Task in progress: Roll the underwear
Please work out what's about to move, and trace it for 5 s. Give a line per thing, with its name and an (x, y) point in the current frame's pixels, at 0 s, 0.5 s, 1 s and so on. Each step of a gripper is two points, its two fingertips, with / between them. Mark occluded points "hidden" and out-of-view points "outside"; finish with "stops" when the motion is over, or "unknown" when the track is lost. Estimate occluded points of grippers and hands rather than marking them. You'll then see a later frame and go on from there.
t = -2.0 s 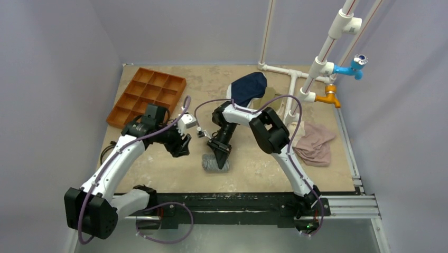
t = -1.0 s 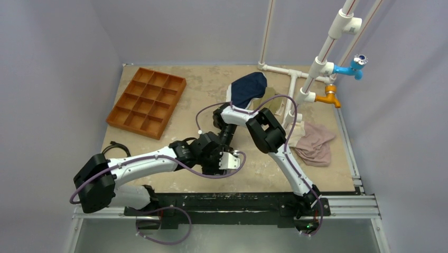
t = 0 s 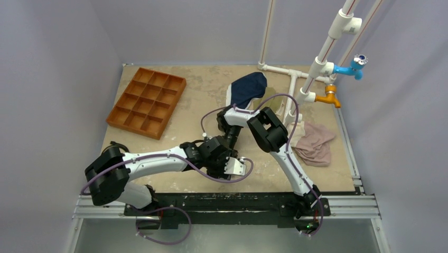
grey striped underwear: hidden hidden hidden (227, 166) (228, 163) (228, 158) (228, 153) (228, 151) (227, 152) (226, 153) (223, 155)
robot's left gripper: (223, 161)/(221, 173) (224, 163)/(222, 175) (219, 167)/(216, 179) (206, 162)/(205, 174) (190, 155)/(194, 165) (193, 148)/(199, 151) (203, 145)/(208, 145) (213, 145)/(219, 146) (218, 145)/(222, 144) (221, 149)/(225, 148) (221, 148)/(226, 147)
robot's right gripper: (227, 173)/(228, 173) (228, 174)/(229, 174) (229, 174)/(230, 174) (232, 171)/(232, 170) (233, 170)/(234, 169) (233, 161)/(233, 159) (233, 158)/(234, 157) (232, 157)/(233, 155) (232, 157)/(232, 155) (231, 158)/(231, 156) (224, 159)/(224, 157)

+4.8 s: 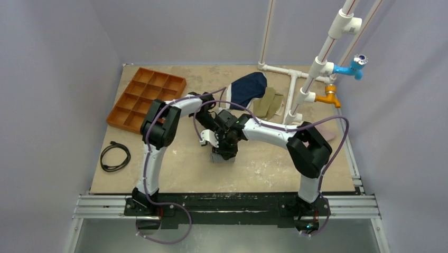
grey striped underwear: (223, 154) (222, 158) (221, 161) (221, 163) (221, 162) (222, 165) (223, 167) (223, 168) (223, 168) hidden hidden
robot's left gripper: (222, 148)/(226, 147) (220, 149)/(225, 147) (215, 146)/(220, 145) (202, 137)/(208, 137) (184, 136)/(192, 138) (173, 140)/(181, 143) (188, 142)/(195, 153) (215, 154)/(215, 171) (224, 158)/(222, 175) (222, 157)/(220, 174) (219, 160)/(217, 177)
robot's right gripper: (225, 158)/(225, 156) (224, 161)/(224, 159) (224, 166)/(223, 164) (224, 168)/(224, 167) (224, 168)/(224, 167) (224, 169)/(224, 169) (227, 173)/(227, 172) stops

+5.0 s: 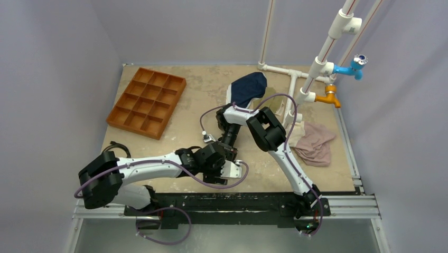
grey striped underwear: hidden hidden hidden hidden hidden hidden (245, 165) (247, 169) (248, 170) (247, 169) (233, 162)
robot's left gripper: (219, 160)/(217, 177) (219, 162)/(218, 178) (220, 164)/(221, 170) (222, 166)/(222, 172) (230, 166)/(230, 171) (235, 166)/(234, 171) (237, 170)/(237, 173) (235, 175)/(235, 175) (235, 176)/(235, 176) (229, 178)/(229, 178) (220, 174)/(220, 175)
robot's right gripper: (227, 171)/(228, 171) (227, 170)/(228, 170) (228, 168)/(229, 168) (230, 166)/(233, 166) (239, 163)/(243, 162) (245, 164)/(251, 161) (248, 167)/(253, 163) (248, 170)/(253, 164) (248, 171)/(253, 165) (246, 173)/(252, 166) (233, 166)/(237, 158)

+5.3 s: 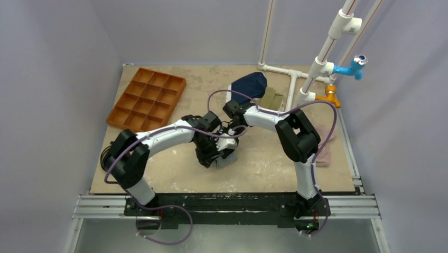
grey striped underwear: (225, 158) (225, 170) (227, 166) (228, 165) (229, 165) (229, 164) (229, 165) (228, 164) (231, 162) (234, 160) (235, 159)
robot's left gripper: (208, 162)/(209, 166) (203, 144)/(206, 148) (197, 145)/(199, 151) (217, 161)/(219, 168) (226, 164)/(229, 173) (227, 160)/(230, 170) (228, 160)/(230, 171) (227, 164)/(228, 169) (228, 166)/(229, 168) (231, 162)/(232, 164) (231, 160)/(232, 163)
robot's right gripper: (225, 159)/(225, 158) (227, 171)/(228, 170) (230, 166)/(231, 165) (230, 162)/(231, 162) (230, 162)/(230, 162) (230, 162)/(230, 161) (230, 162)/(230, 161) (230, 162)/(230, 161) (232, 160)/(235, 156) (236, 148)/(240, 142) (237, 144)/(243, 136)

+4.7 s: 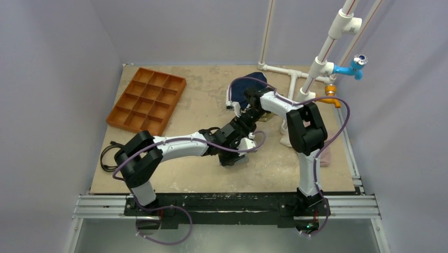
robot's right gripper: (236, 146)/(241, 140) (240, 138)/(249, 127) (247, 134)/(259, 121) (251, 134)/(264, 122) (258, 150)/(269, 137) (260, 153)/(270, 137) (256, 153)/(264, 136) (242, 162)/(245, 142) (236, 166)/(238, 147) (231, 163)/(232, 146) (230, 162)/(231, 147)

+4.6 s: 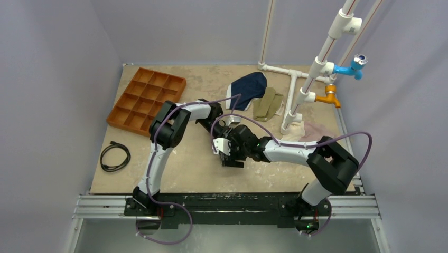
grey striped underwear: (228, 156) (227, 156) (226, 155) (226, 155) (226, 155) (229, 153) (235, 148) (238, 146) (239, 145) (241, 144) (244, 141)
orange compartment tray: (147, 102) (147, 102) (147, 102) (147, 102) (147, 102) (147, 102) (147, 102) (147, 102) (147, 102) (153, 104) (165, 114)
robot's left gripper: (230, 157)/(231, 156) (229, 157)/(230, 156) (227, 156)/(228, 155) (226, 156)/(227, 154) (219, 153)/(223, 152) (207, 144)/(211, 144) (183, 124)/(188, 127) (167, 117)/(174, 121) (167, 108)/(173, 111) (170, 115)/(171, 115) (185, 131)/(185, 131)
robot's right gripper: (231, 163)/(232, 147) (230, 163)/(231, 147) (228, 159)/(228, 151) (229, 158)/(229, 154) (229, 158)/(229, 153) (234, 158)/(235, 153) (235, 149)/(236, 145) (235, 145)/(236, 141) (237, 145)/(239, 140) (239, 143)/(241, 139) (242, 142)/(243, 137)

